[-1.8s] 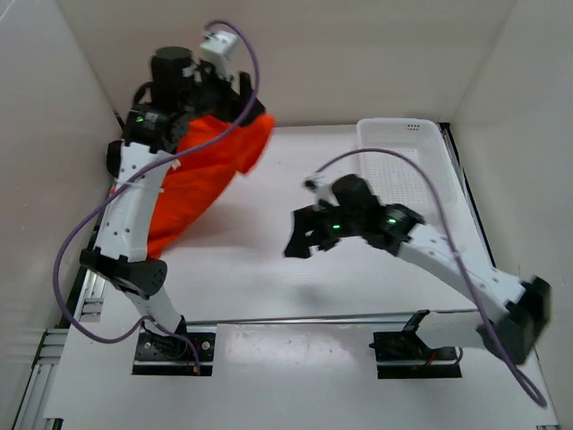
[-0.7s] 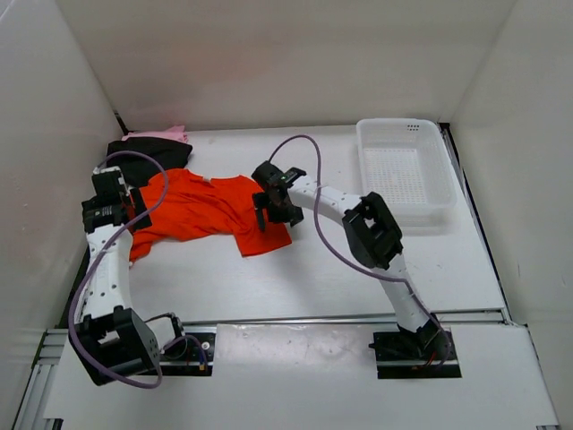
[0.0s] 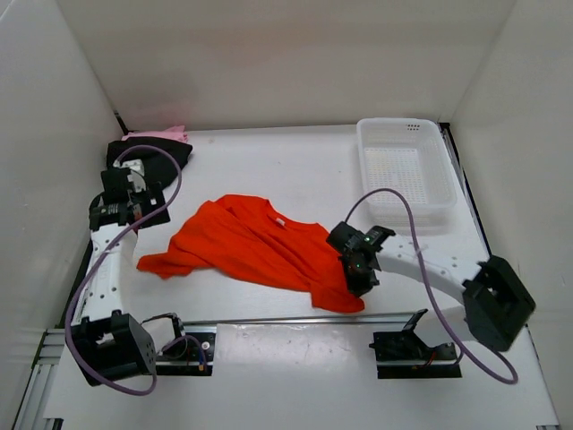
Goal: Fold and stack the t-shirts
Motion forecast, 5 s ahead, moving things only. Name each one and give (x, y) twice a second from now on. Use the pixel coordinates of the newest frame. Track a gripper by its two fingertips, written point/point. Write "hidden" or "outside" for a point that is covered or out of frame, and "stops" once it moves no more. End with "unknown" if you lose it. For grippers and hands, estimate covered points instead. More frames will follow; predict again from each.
orange t-shirt: (260, 251) (263, 253) (263, 253) (255, 213) (243, 150) (261, 149) (267, 228) (265, 252) stops
robot's left gripper: (132, 223)/(164, 216) (199, 182)/(224, 184) (213, 202)/(228, 204) (213, 215)/(214, 215) (177, 105)/(179, 105) (133, 100)/(135, 99) (160, 240)/(162, 240) (156, 268)/(157, 268) (157, 266)/(159, 266) (136, 274)/(166, 267) (143, 288)/(169, 281)
robot's right gripper: (356, 294)/(356, 294) (356, 300)/(356, 300) (355, 299)/(355, 299) (356, 297)/(356, 297) (330, 173)/(330, 173) (352, 151)/(352, 151) (346, 285)/(346, 285) (352, 275)/(352, 275) (349, 264)/(349, 264) (335, 249)/(356, 248) (349, 306)/(368, 306)

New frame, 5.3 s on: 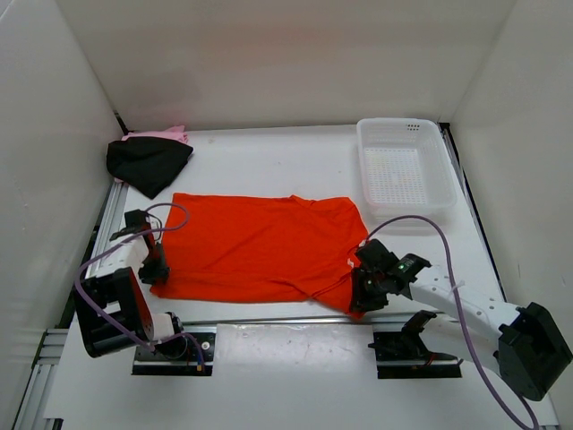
orange t-shirt: (263, 251) (258, 256) (254, 256) (252, 258) (252, 263) (254, 268) (254, 268) (254, 268) (255, 270) (254, 284) (254, 285)
robot's left gripper: (156, 284)/(164, 282) (150, 286)/(152, 286) (145, 293)/(152, 291) (147, 295)/(150, 294) (146, 303)/(149, 302) (112, 254)/(147, 245) (137, 216)/(165, 209) (152, 222)/(174, 216) (166, 223)/(167, 222) (158, 254)/(160, 253) (161, 276)/(163, 275)
robot's right gripper: (351, 308)/(358, 309) (360, 301)/(360, 301) (349, 302)/(369, 306) (351, 311)/(353, 312) (360, 316)/(360, 316) (333, 233)/(358, 236) (306, 205)/(328, 205) (317, 215)/(333, 215) (325, 217)/(325, 217) (335, 287)/(340, 286) (331, 272)/(349, 269)

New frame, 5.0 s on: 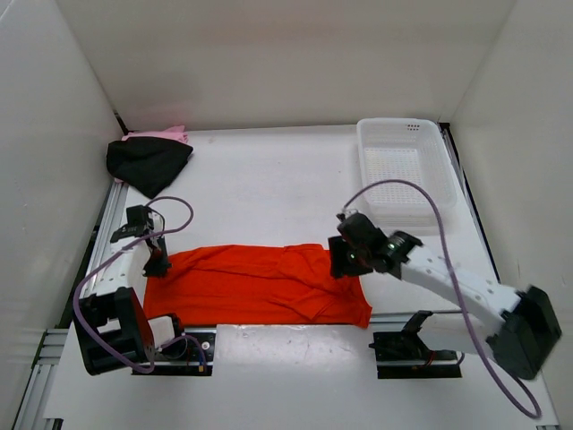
orange t-shirt: (254, 285) (254, 285) (257, 281) (253, 268) (254, 275) (254, 279) stops
robot's left gripper: (161, 276)/(163, 275) (160, 270)/(162, 270) (159, 263)/(160, 262) (152, 217)/(154, 217) (151, 252)/(153, 251) (152, 267)/(154, 267) (140, 278)/(160, 275) (145, 254)/(158, 251) (151, 279)/(162, 278) (158, 295)/(169, 294) (179, 251)/(195, 251)
robot's right gripper: (331, 272)/(348, 269) (310, 252)/(331, 249) (316, 231)/(316, 231) (320, 170)/(320, 170) (325, 241)/(325, 241) (326, 273)/(326, 273) (327, 277)/(327, 277) (328, 282)/(328, 282) (330, 281)/(330, 281) stops

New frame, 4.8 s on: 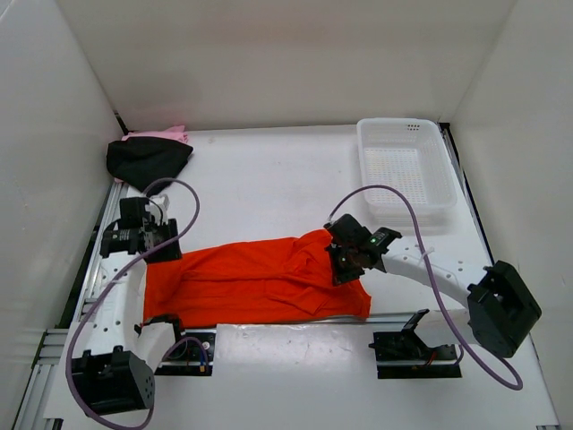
robot's left gripper: (164, 258)/(182, 255) (190, 258)/(205, 261) (190, 263)/(205, 267) (184, 278)/(203, 285) (217, 219)/(240, 232) (295, 267)/(307, 286) (312, 266)/(319, 277) (312, 271)/(313, 272) (291, 268)/(292, 269) (281, 284)/(282, 285) (288, 261)/(290, 262)
robot's right gripper: (333, 282)/(333, 282) (337, 279)/(337, 279) (345, 275)/(345, 275) (346, 282)/(346, 282) (343, 292)/(343, 292) (340, 287)/(340, 287) (345, 288)/(345, 288) (346, 286)/(346, 286) (332, 284)/(332, 284) (323, 303)/(323, 303) (335, 269)/(335, 269)

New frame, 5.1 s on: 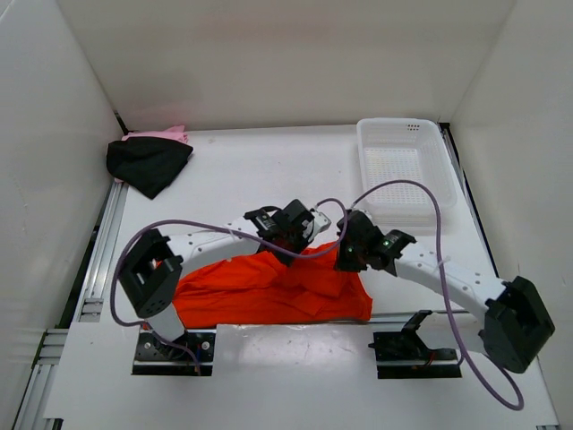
orange t-shirt: (257, 288) (257, 288) (257, 288) (247, 275) (237, 254) (232, 242) (229, 240) (231, 227) (238, 215) stops
robot's left gripper: (289, 258)/(290, 260) (276, 245)/(288, 258) (171, 237)/(195, 242) (131, 270)/(154, 265) (125, 273)/(153, 265) (120, 263)/(151, 253) (104, 275)/(135, 260) (103, 279)/(132, 263) (146, 261)/(177, 255) (149, 272)/(181, 267) (112, 266)/(147, 255)
robot's right gripper: (336, 266)/(336, 266) (336, 261)/(348, 261) (336, 247)/(352, 249) (334, 245)/(338, 246) (297, 184)/(306, 185) (309, 172)/(325, 177) (318, 226)/(330, 233) (304, 181)/(304, 181) (285, 123)/(305, 136) (271, 224)/(299, 228) (253, 268)/(275, 277)

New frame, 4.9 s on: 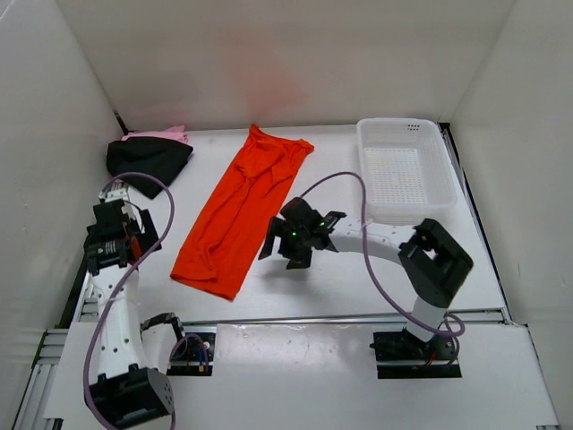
orange t-shirt: (240, 213) (240, 213) (240, 213) (251, 221) (266, 231) (267, 232) (267, 232) (267, 232) (267, 232) (267, 232) (266, 219)
robot's left gripper: (114, 255)/(149, 244) (102, 282)/(139, 269) (112, 274)/(148, 261) (137, 281)/(171, 270) (206, 255)/(232, 272) (226, 257)/(249, 274) (226, 314)/(244, 324) (226, 310)/(244, 318) (233, 313)/(241, 317) (235, 316)/(236, 316) (233, 284)/(234, 285)
robot's right gripper: (260, 258)/(286, 266) (240, 288)/(255, 300) (228, 283)/(236, 294) (264, 297)/(264, 297) (299, 307)/(307, 310) (303, 295)/(320, 300) (292, 296)/(310, 299) (294, 306)/(311, 308) (296, 309)/(312, 313) (298, 313)/(305, 315) (294, 284)/(294, 284)

